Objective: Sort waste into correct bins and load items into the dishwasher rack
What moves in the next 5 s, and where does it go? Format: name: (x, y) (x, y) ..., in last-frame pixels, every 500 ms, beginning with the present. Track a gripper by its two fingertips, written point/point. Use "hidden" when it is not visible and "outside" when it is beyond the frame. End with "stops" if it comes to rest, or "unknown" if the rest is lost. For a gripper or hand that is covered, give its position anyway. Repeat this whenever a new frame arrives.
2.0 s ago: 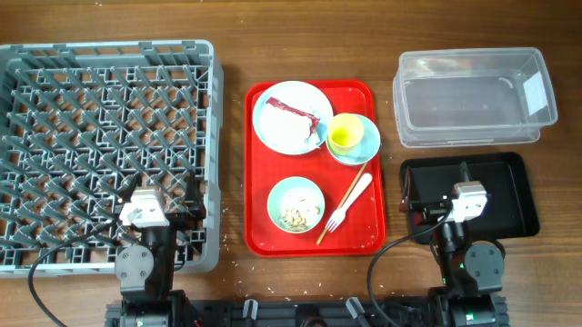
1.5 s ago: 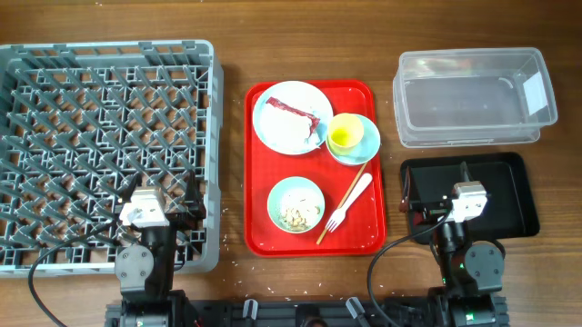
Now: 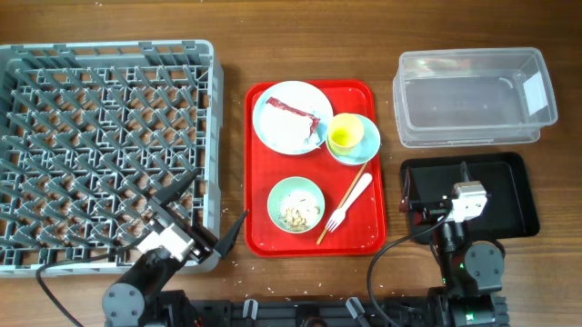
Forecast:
robot's left gripper: (200, 169)/(244, 207) (231, 115)/(254, 165) (157, 126)/(201, 125) (90, 174)/(124, 139) (91, 177)/(125, 141) (214, 123)/(251, 131) (314, 98)/(355, 120) (355, 121)/(370, 134) (360, 137)/(371, 147) (360, 140)/(362, 142) (357, 137)/(367, 146)
robot's right gripper: (410, 168)/(461, 163) (409, 168)/(460, 163) (409, 168)/(460, 163) (410, 168)/(460, 163) (438, 176)/(463, 154) (439, 155)/(471, 164) (469, 161)/(506, 187) stops

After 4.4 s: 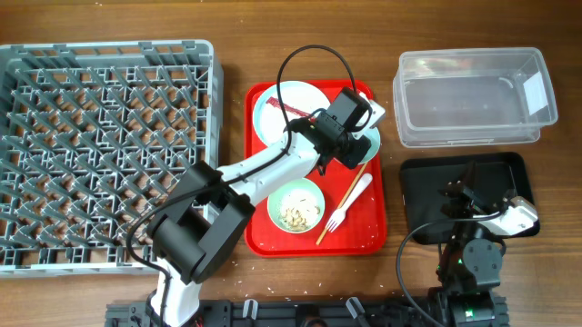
yellow cup: hidden hidden (358, 126) hidden hidden hidden (364, 130) (246, 99) (149, 76) (133, 89) (129, 93)
robot's left gripper: (359, 142)/(362, 144) (358, 138)/(367, 146) (361, 130)/(371, 139) (362, 135)/(373, 144) (360, 140)/(369, 148) (367, 141)/(367, 142) (374, 132)/(374, 132) (289, 63)/(289, 63) (129, 70)/(129, 70) (97, 88)/(97, 88) (111, 85)/(111, 85)

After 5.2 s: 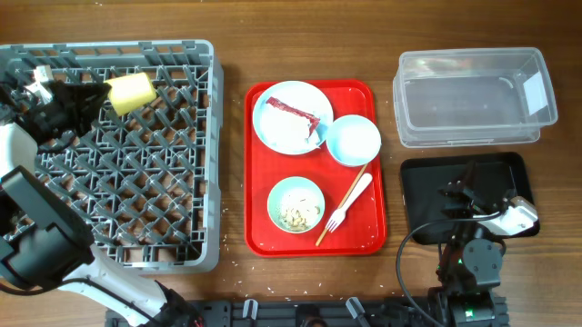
yellow cup: (131, 93) (113, 105) (113, 112) (113, 119) (112, 123) (110, 121) stops
light blue bowl: (353, 140) (353, 140) (353, 140) (353, 140) (353, 140) (353, 140) (353, 140) (353, 140) (353, 140) (352, 139) (334, 135)
robot's left gripper: (112, 87)/(112, 87) (90, 117)/(90, 111) (101, 84)/(101, 84) (124, 88)/(124, 88) (120, 96)/(120, 96) (96, 117)/(96, 117) (258, 97)/(285, 95) (373, 146)/(388, 171) (366, 152)/(375, 168) (366, 158)/(370, 164) (372, 154)/(372, 154)

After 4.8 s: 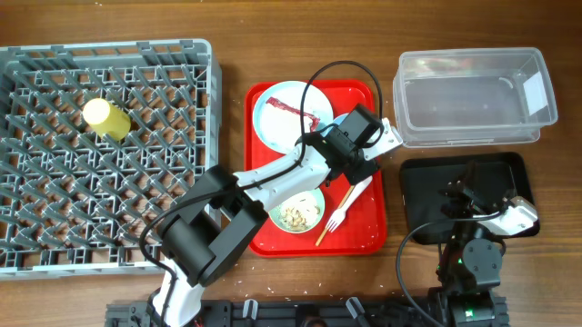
light blue bowl: (352, 138) (307, 130) (75, 82) (62, 107) (49, 131) (49, 145) (50, 153) (50, 156) (48, 155) (47, 155) hidden
robot's left gripper: (370, 158)/(370, 158) (348, 100)/(348, 100) (67, 63)/(67, 63) (42, 99)/(42, 99) (33, 147)/(15, 123) outside (41, 143)/(41, 143) (128, 92)/(135, 64) (249, 95)/(288, 93) (93, 133)/(119, 93) (99, 131)/(123, 91)
robot's right gripper: (472, 162)/(510, 189) (472, 162)/(510, 189) (472, 162)/(510, 189) (472, 162)/(510, 189) (472, 162)/(510, 189) (472, 162)/(510, 189) (472, 162)/(509, 189) (472, 162)/(509, 189) (472, 162)/(509, 189) (475, 160)/(509, 187) (463, 104)/(475, 100)

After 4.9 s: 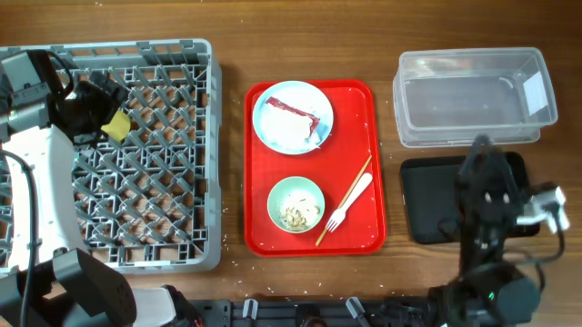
red wrapper: (294, 112) (294, 112) (299, 100) (343, 66) (423, 95) (472, 111) (474, 110) (474, 110) hidden hidden (476, 109)
crumpled white napkin: (287, 125) (287, 125) (296, 113) (335, 69) (398, 88) (437, 98) stops
crumpled white napkin: (304, 123) (304, 123) (304, 123) (304, 123) (304, 123) (304, 123) (304, 123) (298, 128) (405, 118) (469, 112) (469, 112)
robot's right gripper: (494, 150)/(482, 137) (282, 104)/(321, 92) (303, 123)/(304, 122) (350, 73)/(351, 73) (465, 68)/(484, 87) (331, 71)/(371, 72) (287, 121)/(312, 115) (301, 126)/(302, 126) (454, 51)/(468, 65) (359, 73)/(399, 86) (306, 140)/(349, 149)

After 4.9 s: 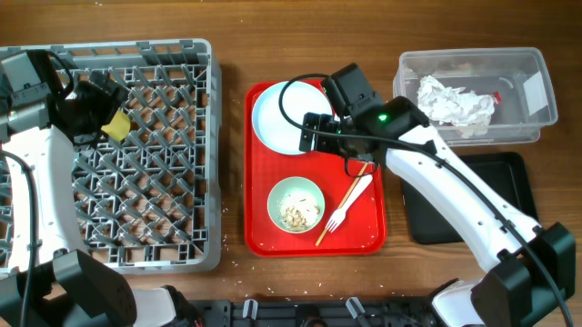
white plastic fork: (348, 203) (348, 203) (348, 203) (350, 206) (352, 210) (352, 213) hidden hidden hidden (198, 113) (198, 161)
robot's right gripper: (303, 138)/(347, 146) (343, 166)/(359, 174) (348, 194)/(361, 202) (349, 200)/(360, 207) (348, 207)/(360, 214) (333, 232)/(346, 238) (345, 231)/(353, 235) (343, 204)/(352, 206) (259, 118)/(268, 119) (185, 154)/(193, 153) (177, 172)/(213, 162)

